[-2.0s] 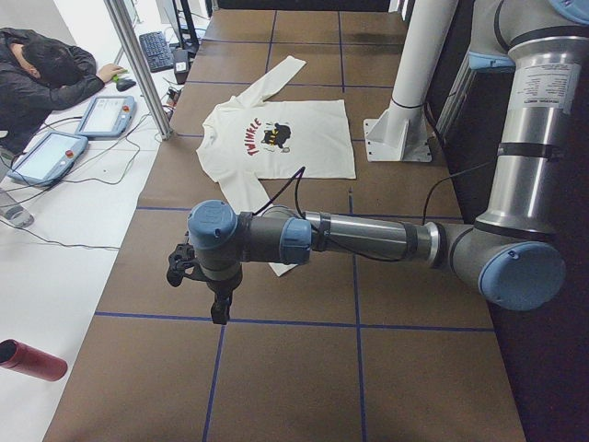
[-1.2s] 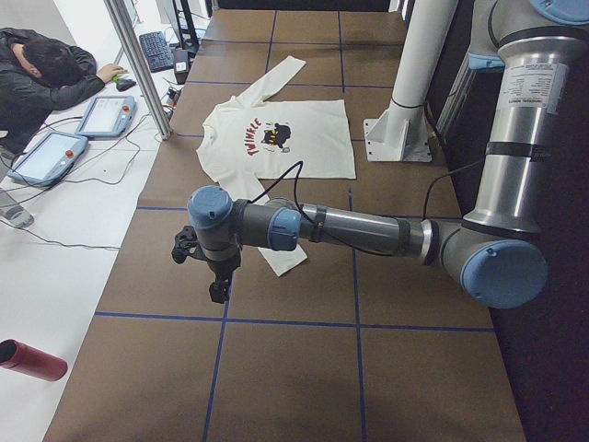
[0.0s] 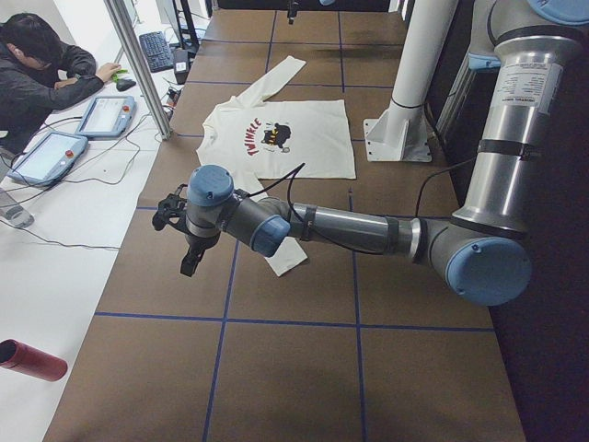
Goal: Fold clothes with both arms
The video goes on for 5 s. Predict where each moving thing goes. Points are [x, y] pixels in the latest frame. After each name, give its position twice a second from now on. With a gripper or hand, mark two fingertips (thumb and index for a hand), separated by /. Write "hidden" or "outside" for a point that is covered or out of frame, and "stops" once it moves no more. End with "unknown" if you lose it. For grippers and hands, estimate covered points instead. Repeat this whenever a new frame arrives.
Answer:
human hand on the right: [114, 65]/[121, 67] [111, 65]/[119, 67] [108, 66]/[115, 69] [108, 67]/[115, 71] [112, 68]/[121, 72] [116, 69]/[126, 73] [118, 69]/[129, 72] stops
robot's right gripper: [290, 25]/[289, 19] [289, 51]/[290, 46] [287, 59]/[287, 56] [289, 60]/[289, 56] [289, 60]/[289, 56] [287, 58]/[287, 58] [283, 55]/[283, 54] [271, 47]/[271, 47] [251, 41]/[251, 41] [239, 60]/[239, 60] [240, 109]/[240, 109]

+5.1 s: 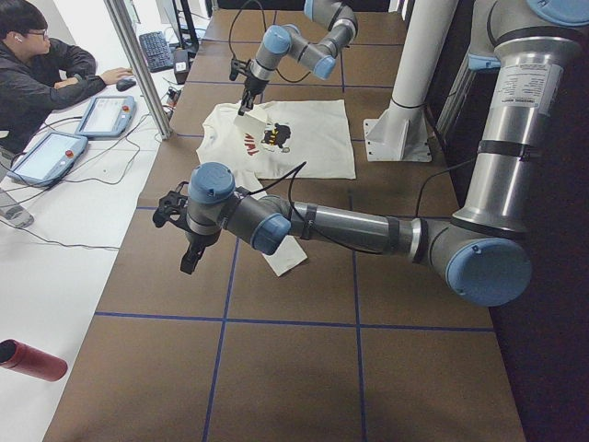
robot's left gripper: [191, 269]/[207, 241] [192, 271]/[207, 243] [187, 263]/[203, 235] [172, 242]/[192, 217] [196, 224]/[217, 204] [239, 245]/[258, 227] [273, 258]/[293, 242] [289, 262]/[308, 248] [291, 263]/[310, 250] [292, 266]/[311, 253] [294, 265]/[308, 255]
robot's right gripper: [240, 116]/[240, 116] [241, 137]/[241, 136] [238, 141]/[241, 133] [226, 118]/[231, 104] [220, 77]/[221, 65] [232, 47]/[231, 38] [244, 38]/[242, 29] [249, 36]/[247, 27] stops

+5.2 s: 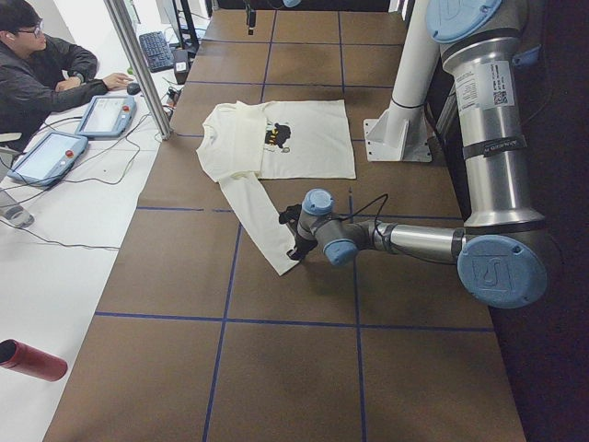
cream long-sleeved printed shirt: [272, 154] [272, 151] [271, 149] [271, 145] [273, 141] stops
robot's left gripper: [299, 260]/[302, 257] [287, 247]/[288, 247] [242, 217]/[243, 216] [216, 155]/[216, 154] [224, 94]/[224, 94] [240, 80]/[240, 80] [246, 89]/[248, 86] [254, 90]/[258, 75] [254, 96]/[259, 78] [237, 118]/[248, 102] [212, 145]/[230, 131]
robot's right gripper: [251, 36]/[249, 27] [251, 36]/[249, 27] [253, 31]/[250, 22] [258, 22]/[254, 13] [259, 20]/[255, 11] [258, 20]/[254, 10] [258, 20]/[254, 10] [258, 20]/[254, 11] [256, 26]/[253, 18] [249, 51]/[249, 43] [235, 84]/[239, 73]

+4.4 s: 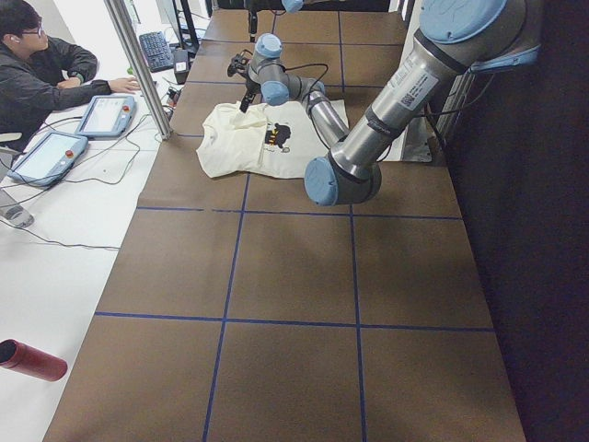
robot's left gripper: [243, 112]/[253, 95] [219, 136]/[235, 122] [201, 161]/[223, 148] [199, 168]/[221, 155] [200, 171]/[221, 158] stops
robot's right gripper: [252, 43]/[251, 35] [239, 74]/[241, 64] [229, 102]/[235, 90] [227, 116]/[234, 104] [230, 128]/[236, 114] [232, 128]/[235, 115] [230, 124]/[231, 119] [230, 122]/[230, 120] [231, 128]/[233, 112] [231, 127]/[233, 114] [230, 120]/[230, 120]

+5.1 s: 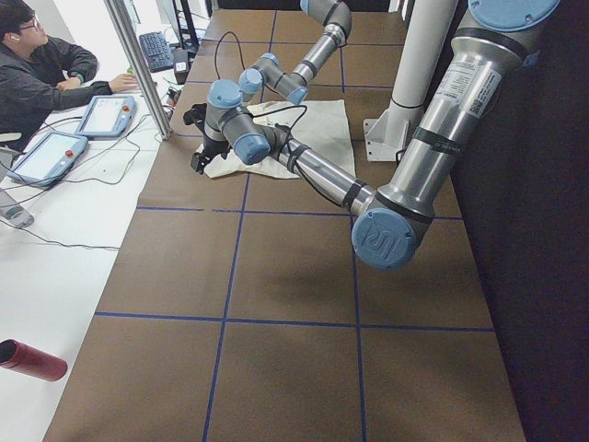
robot's left gripper: [201, 172]/[222, 159] [201, 172]/[222, 158] [201, 172]/[223, 158] [201, 170]/[222, 157] [203, 170]/[223, 156] [238, 167]/[251, 147] [288, 156]/[291, 135] [328, 157]/[325, 144] [346, 168]/[342, 157] [351, 177]/[347, 167] [352, 180]/[349, 170]
robot's right gripper: [230, 119]/[230, 119] [238, 109]/[238, 108] [249, 99]/[249, 99] [256, 100]/[255, 96] [258, 100]/[257, 90] [272, 88]/[272, 77] [297, 81]/[299, 75] [316, 84]/[320, 80] [321, 88]/[326, 84] stops

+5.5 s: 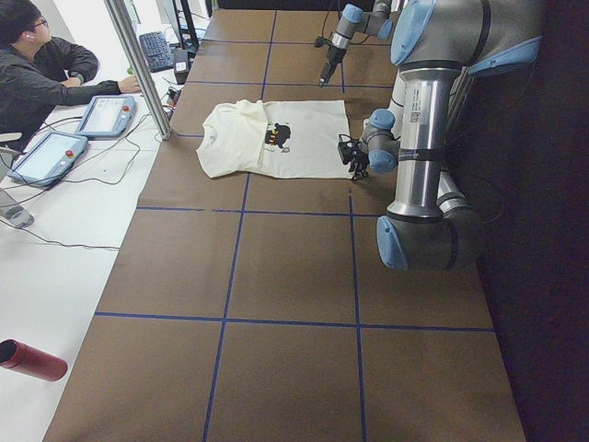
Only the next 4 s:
green-handled reaching stick: [150, 85] [149, 83] [148, 82] [146, 79] [135, 64] [124, 49] [114, 43] [108, 42] [105, 41]
human hand on the left: [74, 79]/[81, 80] [73, 79]/[81, 80] [72, 79]/[81, 80] [72, 78]/[81, 80] outside outside [52, 99]/[56, 103] stops
human hand on the right: [132, 77]/[140, 81] [128, 74]/[136, 76] [125, 70]/[133, 72] [121, 66]/[129, 68] [112, 68]/[120, 72] [103, 70]/[111, 76] [84, 69]/[92, 75] [73, 71]/[80, 76] [68, 74]/[75, 78]
robot's left gripper: [353, 180]/[350, 172] [352, 177]/[351, 174] [352, 174]/[352, 174] [351, 171]/[351, 171] [347, 167]/[347, 167] [346, 165]/[346, 165] stops
robot's right gripper: [320, 87]/[325, 84] [320, 87]/[325, 84] [320, 87]/[325, 84] [322, 91]/[329, 87] [329, 95]/[335, 91] [336, 100]/[341, 96] [339, 102]/[343, 99] stops

